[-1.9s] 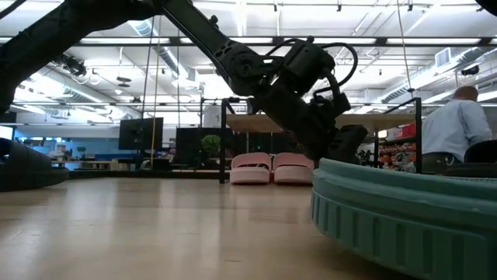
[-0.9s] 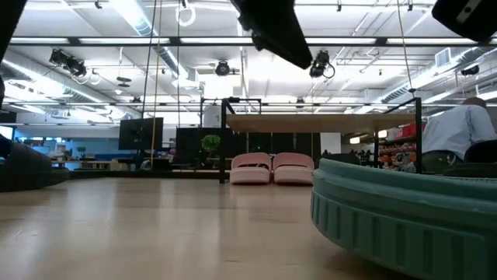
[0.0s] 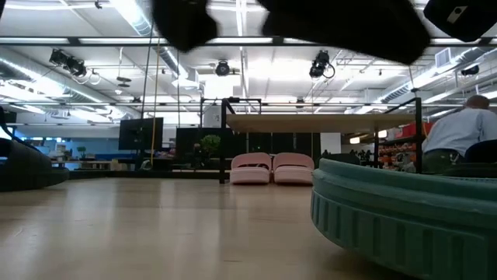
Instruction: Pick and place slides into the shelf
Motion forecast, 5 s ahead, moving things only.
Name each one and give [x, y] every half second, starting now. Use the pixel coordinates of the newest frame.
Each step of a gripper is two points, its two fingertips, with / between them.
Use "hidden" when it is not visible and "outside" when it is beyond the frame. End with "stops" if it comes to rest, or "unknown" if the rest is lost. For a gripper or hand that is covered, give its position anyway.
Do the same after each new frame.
green slide sandal: [439, 214] [439, 214] [439, 215] [440, 217] [440, 218] [441, 215] [441, 215] [441, 215] [441, 215] [417, 212] [357, 205]
robot's left gripper: [431, 38]/[424, 48] outside outside outside outside outside outside outside outside outside outside
robot's right gripper: outside [389, 1]/[380, 20] [377, 9]/[371, 26] [377, 9]/[371, 26] [376, 10]/[370, 26] outside/[361, 18] outside outside outside outside outside

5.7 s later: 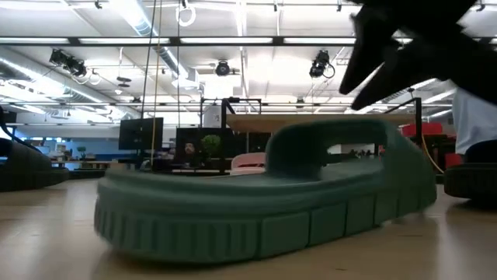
green slide sandal: [273, 194] [274, 191] [275, 189] [277, 189] [309, 189] [371, 180] [365, 179] [367, 178] [362, 175] [336, 153] [381, 128]
robot's right gripper: [351, 106]/[341, 91] outside [322, 2]/[327, 33] [334, 64]/[337, 88] [332, 176]/[336, 177] [329, 91]/[331, 101] [329, 100]/[318, 93] [309, 129]/[302, 120] [303, 150]/[299, 138] [291, 136]/[291, 135] [367, 126]/[367, 125]

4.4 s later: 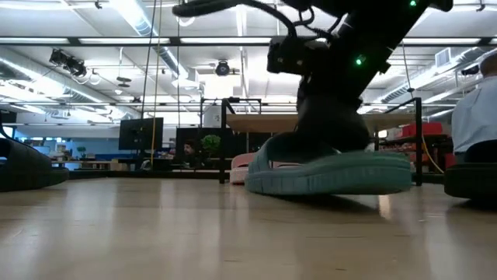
green slide sandal: [328, 167] [372, 127] [406, 139] [414, 156] [408, 164] [401, 173] [398, 162] [394, 144] [397, 173] stops
robot's right gripper: [290, 149]/[291, 148] [360, 125]/[360, 125] [391, 120]/[392, 120] [401, 140]/[401, 139] [392, 152]/[392, 151] [391, 156]/[390, 149] [386, 141]/[387, 129] [390, 119]/[391, 114] [392, 117]/[392, 117] [403, 158]/[403, 158] [394, 161]/[394, 161]

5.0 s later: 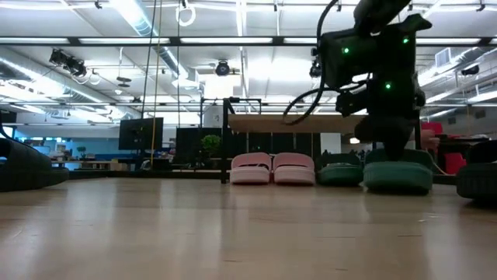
robot's right gripper: [394, 161]/[394, 161] [391, 154]/[391, 154] [394, 156]/[394, 156] [402, 164]/[402, 156] [387, 157]/[388, 148] [398, 154]/[400, 145] [401, 161]/[403, 151] [395, 159]/[395, 158] [397, 160]/[397, 157] [387, 162]/[387, 150] [401, 149]/[399, 141]

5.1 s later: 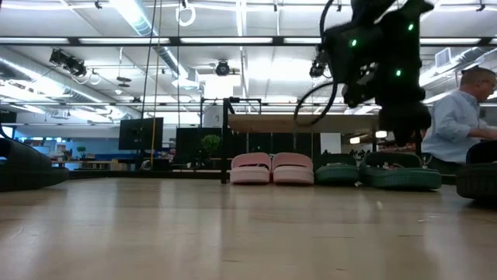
robot's right gripper: [402, 145]/[401, 138] [429, 146]/[429, 146] [425, 163]/[425, 163] [429, 192]/[429, 192] [420, 189]/[420, 189] [425, 175]/[425, 175] [416, 158]/[415, 157] [401, 159]/[401, 158] [413, 149]/[412, 139] [407, 165]/[407, 150] [391, 171]/[393, 157]

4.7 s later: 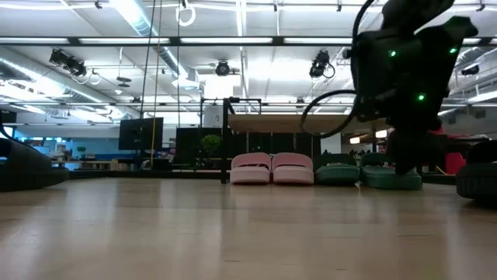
green slide sandal: [391, 172] [391, 172] [391, 172] [391, 172] [391, 172] [391, 172] [389, 171] [388, 171] [393, 172] [406, 173] [409, 173]
robot's right gripper: [398, 174]/[398, 158] [389, 170]/[391, 156] [385, 165]/[387, 151] [382, 165]/[385, 152] [379, 166]/[383, 155] [390, 176]/[393, 161] [383, 171]/[386, 160] [384, 177]/[384, 176] [396, 187]/[396, 187] [385, 118]/[385, 118] [385, 116]/[385, 116]

